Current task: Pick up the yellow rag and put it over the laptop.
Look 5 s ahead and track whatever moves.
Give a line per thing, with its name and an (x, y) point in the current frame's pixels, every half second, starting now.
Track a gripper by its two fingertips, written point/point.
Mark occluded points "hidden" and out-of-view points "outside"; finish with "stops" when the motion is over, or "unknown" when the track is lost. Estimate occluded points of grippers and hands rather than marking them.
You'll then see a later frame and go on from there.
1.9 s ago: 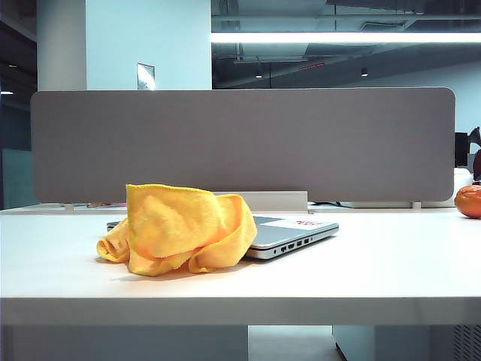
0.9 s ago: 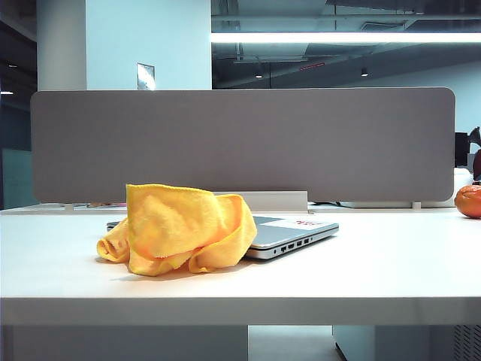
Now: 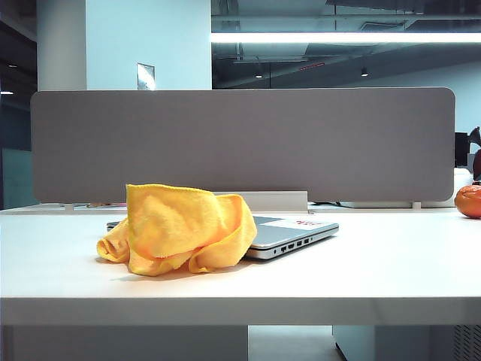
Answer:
yellow rag: (178, 230) (178, 230) (178, 230) (178, 230) (178, 230) (178, 230) (178, 236) (170, 238) (175, 190) (187, 141) (205, 138)
robot's left gripper: outside outside outside (5, 90)/(9, 89) (117, 142)/(120, 140) (165, 175)/(189, 165) (151, 211)/(203, 201) (156, 244)/(193, 239) (170, 237)/(173, 236) (183, 117)/(186, 116) (206, 114)/(209, 113)

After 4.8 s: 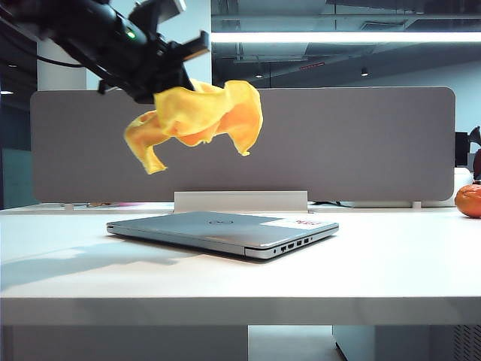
yellow rag: (197, 119) (216, 168) (218, 195) (213, 206) stops
robot's left gripper: (192, 98)/(195, 97) (227, 151)/(230, 150) (200, 184)/(236, 183) (187, 160)/(231, 157) (186, 119)/(194, 118) (168, 94)/(170, 94) (115, 94)/(118, 94) (48, 75)/(52, 74) (32, 77)/(35, 76) outside outside

